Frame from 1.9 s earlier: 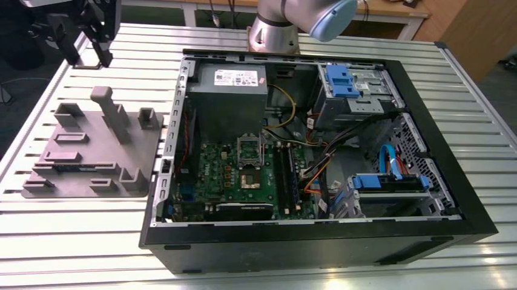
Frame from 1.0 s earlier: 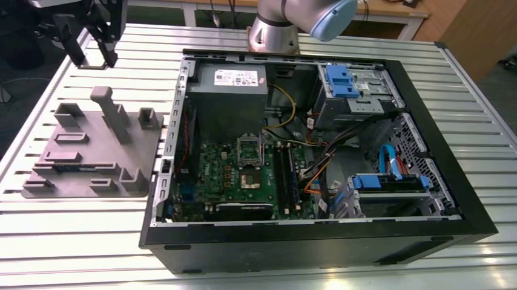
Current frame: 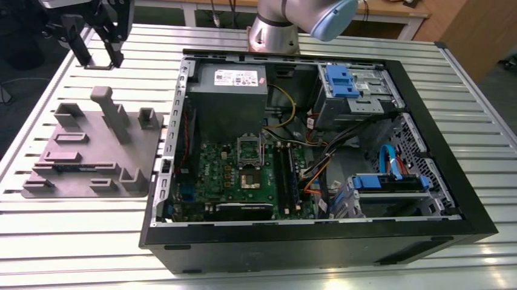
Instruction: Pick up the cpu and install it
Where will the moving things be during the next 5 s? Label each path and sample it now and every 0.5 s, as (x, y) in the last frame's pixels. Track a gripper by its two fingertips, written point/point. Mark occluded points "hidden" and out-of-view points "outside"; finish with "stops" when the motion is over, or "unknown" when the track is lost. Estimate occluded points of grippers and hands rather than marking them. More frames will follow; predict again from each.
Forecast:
square silver CPU chip: (99, 62) (102, 62) (104, 62) (106, 62) (108, 62) (108, 62) (111, 62) (115, 62) (126, 62) (138, 63) (151, 63)
gripper: (121, 62)/(94, 61) (124, 62)/(97, 61) (126, 62)/(99, 61) (128, 63)/(101, 61) (129, 63)/(102, 61) (129, 63)/(102, 61) (131, 63)/(104, 62) (135, 63)/(108, 62) (142, 63)/(115, 62) (156, 64)/(129, 63) (171, 64)/(144, 63)

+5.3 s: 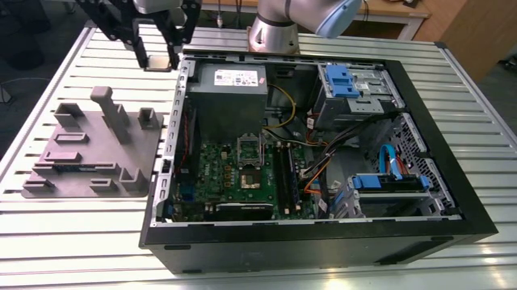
square silver CPU chip: (158, 64) (168, 64) (177, 64) (184, 64) (186, 69) (190, 73) (201, 74) (213, 75) (225, 76) (238, 77) (250, 78)
gripper: (177, 65)/(151, 64) (187, 65)/(161, 64) (195, 65)/(169, 64) (202, 66)/(176, 65) (202, 71)/(176, 70) (206, 74)/(180, 72) (218, 75)/(192, 74) (229, 76)/(203, 75) (251, 78)/(226, 77) (263, 79)/(238, 78) (269, 80)/(245, 79)

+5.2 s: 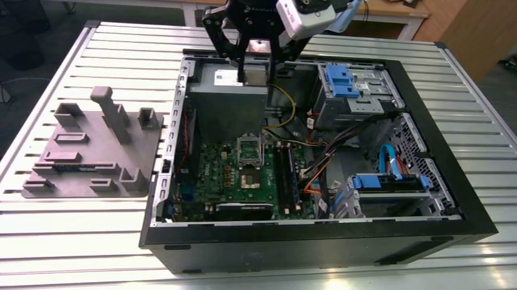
square silver CPU chip: (255, 78) (257, 79) (258, 79) (262, 81) (271, 83) (276, 87) (279, 89) (279, 89) (279, 89) (276, 89) (274, 95)
gripper: (270, 80)/(245, 79) (270, 80)/(245, 79) (271, 80)/(246, 79) (276, 83)/(251, 82) (286, 85)/(262, 84) (292, 88)/(269, 87) (293, 90)/(270, 89) (293, 91)/(270, 90) (293, 91)/(270, 90) (290, 91)/(267, 90) (288, 97)/(265, 96)

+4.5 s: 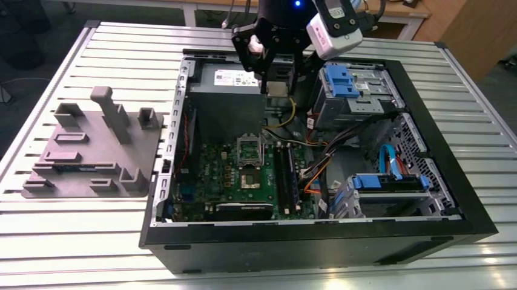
square silver CPU chip: (276, 89) (274, 95) (272, 100) (268, 102) (267, 103) (267, 104) (266, 105) (266, 106) (265, 109) (264, 113) (262, 118)
gripper: (290, 91)/(267, 90) (288, 97)/(265, 96) (285, 102)/(261, 101) (281, 103)/(257, 103) (280, 105)/(257, 104) (280, 105)/(257, 105) (280, 105)/(257, 105) (280, 107)/(256, 106) (277, 111)/(253, 110) (276, 116)/(253, 115) (275, 120)/(252, 119)

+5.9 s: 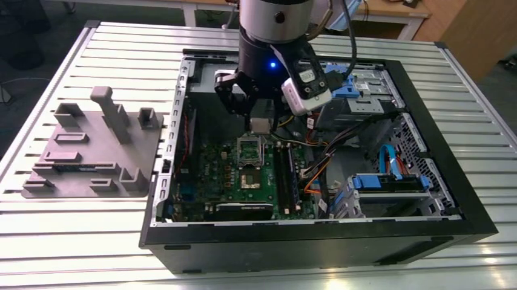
square silver CPU chip: (260, 126) (260, 127) (259, 129) (259, 130) (259, 130) (259, 131) (259, 133) stops
gripper: (273, 127)/(250, 126) (272, 130)/(250, 130) (272, 130)/(250, 130) (272, 131)/(250, 130) (272, 131)/(250, 131) (272, 133)/(250, 132) (272, 134)/(250, 133) stops

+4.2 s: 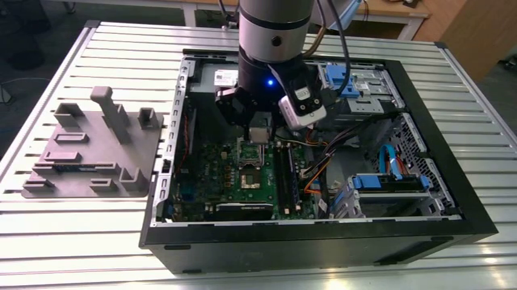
square silver CPU chip: (258, 135) (258, 136) (258, 137) (258, 137) (258, 138) (258, 139) (258, 142) (257, 145) (256, 150) (255, 154) (255, 159)
gripper: (271, 136)/(250, 136) (271, 137)/(250, 137) (271, 138)/(249, 137) (271, 138)/(249, 138) (271, 138)/(249, 138) (271, 138)/(249, 138) (270, 142)/(249, 142) (268, 147)/(248, 147) (267, 151)/(247, 151) (267, 156)/(247, 156) (267, 161)/(246, 161)

